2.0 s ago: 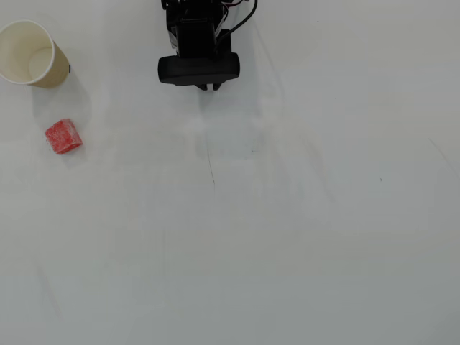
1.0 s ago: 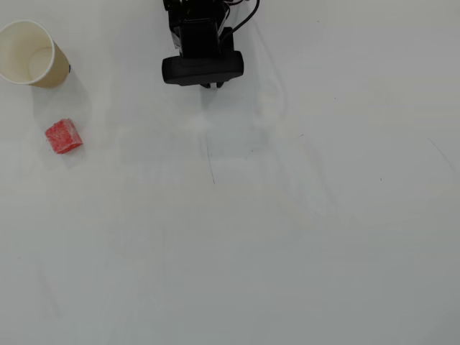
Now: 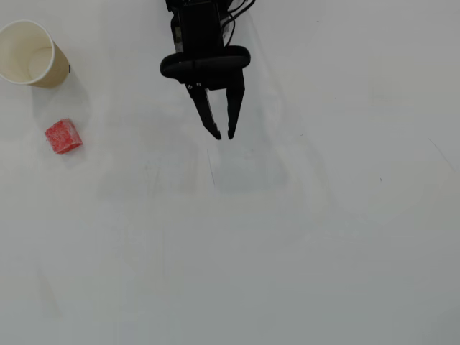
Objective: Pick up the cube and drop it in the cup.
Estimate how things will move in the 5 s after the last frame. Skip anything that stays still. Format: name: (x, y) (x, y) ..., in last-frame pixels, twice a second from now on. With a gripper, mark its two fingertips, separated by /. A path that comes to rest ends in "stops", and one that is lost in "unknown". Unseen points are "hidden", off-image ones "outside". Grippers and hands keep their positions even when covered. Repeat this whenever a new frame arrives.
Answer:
gripper: (228, 141)/(225, 142) (230, 149)/(226, 150) (194, 152)/(190, 152) (137, 142)/(133, 140) (100, 123)/(97, 121) (90, 116)/(87, 114) (100, 116)/(97, 114) (83, 127)/(80, 125) (77, 135)/(46, 112) (82, 132)/(32, 94) (74, 140)/(23, 101)

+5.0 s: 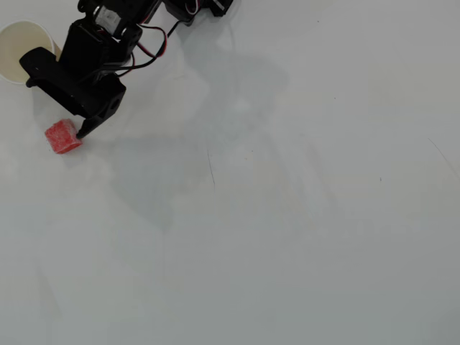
gripper: (74, 140)/(23, 101) (70, 143)/(21, 103) (68, 148)/(19, 109) (66, 155)/(18, 117) (76, 161)/(29, 126) (80, 167)/(33, 133) (91, 159)/(45, 126) (77, 154)/(33, 119) (71, 159)/(27, 124) stops

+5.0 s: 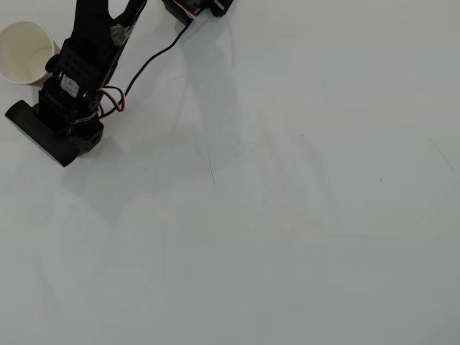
red cube: hidden hidden hidden hidden (68, 152) (62, 137) (50, 110) (23, 73) (21, 59) (19, 46) (23, 45)
gripper: (71, 157)/(31, 124) (73, 157)/(49, 138) (75, 156)/(55, 141) (84, 173)/(62, 160) (72, 176)/(49, 162) (68, 162)/(43, 147) (54, 135)/(29, 118) (21, 98)/outside (11, 69)/outside (13, 62)/outside (21, 62)/(3, 38)

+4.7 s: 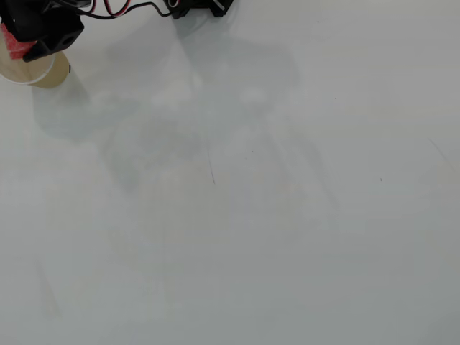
red cube: (19, 41) (26, 48) (30, 54) (22, 55) (15, 55) (13, 53) (14, 50) (14, 50) (26, 62) (34, 70) (34, 70)
gripper: (14, 62)/outside (24, 67)/(6, 44) (31, 72)/(13, 50) (30, 77)/(11, 55) (9, 75)/outside (8, 74)/outside (10, 71)/outside (11, 71)/outside (12, 70)/outside (12, 69)/outside (17, 76)/outside

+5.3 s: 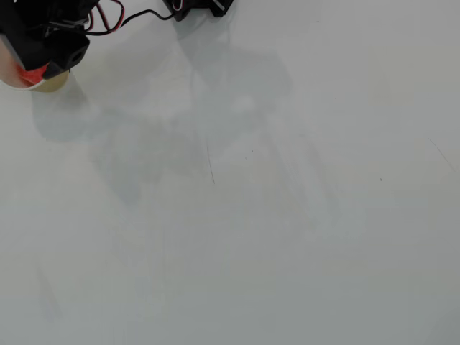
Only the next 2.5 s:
gripper: (35, 81)/(9, 54) (65, 80)/(60, 76) (116, 106)/(114, 105) (186, 120)/(184, 120) (210, 114)/(208, 114) (217, 102)/(216, 103)

